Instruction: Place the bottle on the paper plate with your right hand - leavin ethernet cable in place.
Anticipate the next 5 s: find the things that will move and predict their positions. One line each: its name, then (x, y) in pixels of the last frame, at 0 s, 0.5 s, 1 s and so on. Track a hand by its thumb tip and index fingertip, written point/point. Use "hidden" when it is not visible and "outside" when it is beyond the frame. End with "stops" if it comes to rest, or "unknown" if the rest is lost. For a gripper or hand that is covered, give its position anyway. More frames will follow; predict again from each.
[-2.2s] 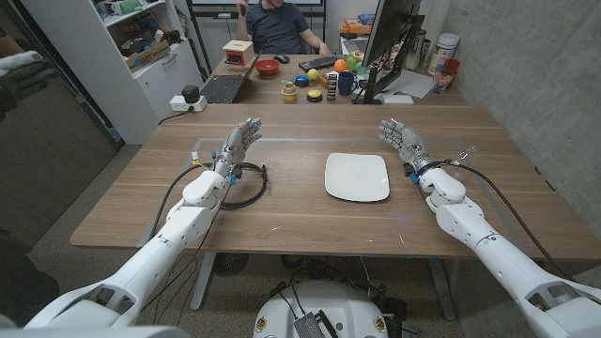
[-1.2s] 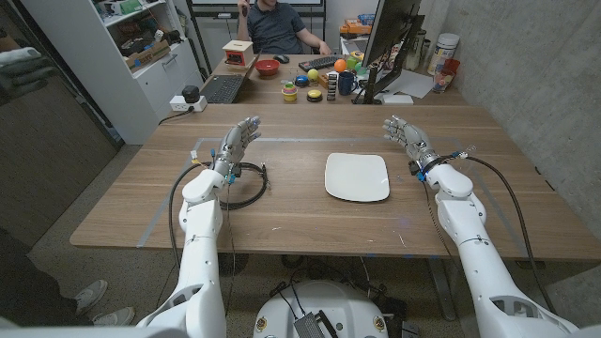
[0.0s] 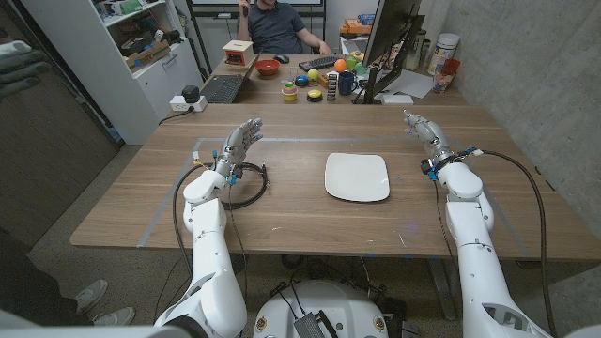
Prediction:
right robot hand: (405, 111)/(406, 118) (409, 112)/(416, 117) (414, 113)/(426, 115) (419, 115)/(436, 114) (428, 118)/(449, 115) (437, 123)/(463, 117) (444, 127)/(474, 122) (448, 134)/(481, 130) (452, 142)/(489, 138) (455, 149)/(494, 146) (452, 155)/(487, 151)
gloved human hand: (21, 42)/(29, 48) (18, 44)/(26, 49) (15, 45)/(23, 50) (12, 47)/(21, 52) (8, 54)/(17, 58) (4, 63)/(13, 67) (4, 72)/(12, 77) (9, 85)/(19, 93) (15, 97)/(25, 109) (21, 109)/(32, 123) (30, 117)/(42, 128)

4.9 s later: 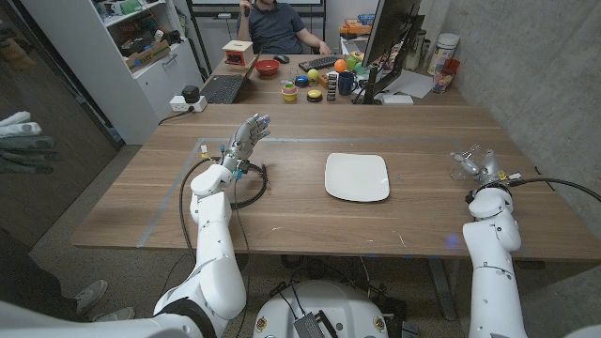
clear plastic bottle: (465, 163) (463, 164) (462, 160) (461, 157) (457, 151) (449, 146) (439, 142) (425, 139) (412, 138) (399, 138) (383, 140)
right robot hand: (452, 154)/(489, 151) (454, 161)/(480, 149) (452, 157)/(475, 145) (450, 154)/(470, 142) (445, 150)/(464, 137) (438, 147)/(456, 133) (427, 145)/(445, 130) (413, 143)/(430, 128) (400, 143)/(417, 127) (387, 144)/(404, 126) (372, 144)/(389, 126)
gloved human hand: (28, 115)/(39, 129) (36, 122)/(54, 126) (32, 111)/(52, 115) (29, 99)/(49, 104) (19, 89)/(37, 94) (8, 79)/(22, 84) (2, 73)/(12, 78) outside outside outside outside

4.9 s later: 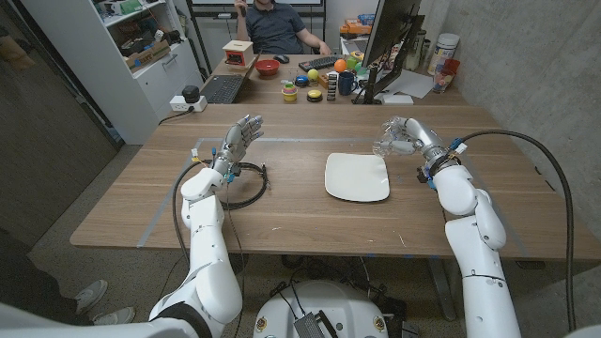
clear plastic bottle: (386, 139) (373, 142) (362, 146) (355, 151) (352, 155) (351, 158) (350, 162) stops
right robot hand: (375, 144)/(392, 126) (363, 148)/(379, 128) (352, 153)/(367, 132) (345, 157)/(359, 136) (341, 161)/(357, 140) (341, 164)/(356, 143) (340, 169)/(354, 147) stops

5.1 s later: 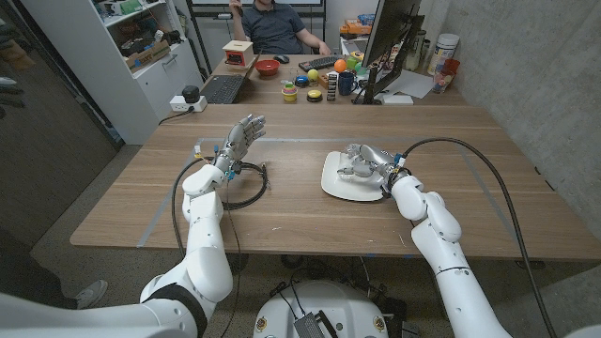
right robot hand: (337, 171)/(349, 149) (336, 172)/(347, 148) (335, 168)/(347, 144) (337, 163)/(353, 139) (338, 158)/(355, 134) (339, 151)/(356, 127) (341, 143)/(357, 120) (341, 135)/(359, 111) (343, 125)/(361, 101) (345, 117)/(362, 92) (347, 110)/(362, 85)

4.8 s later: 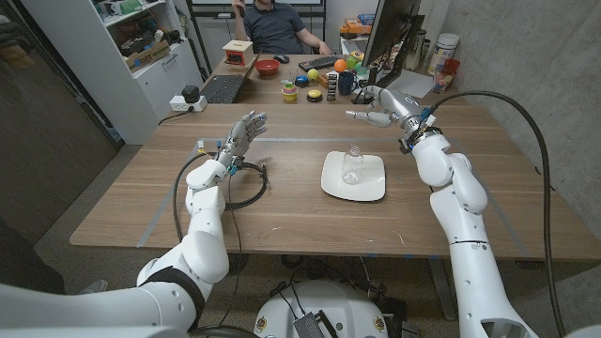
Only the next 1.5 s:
right robot hand: (346, 113)/(362, 88) (348, 108)/(361, 81) (349, 102)/(361, 75) (349, 99)/(365, 69)

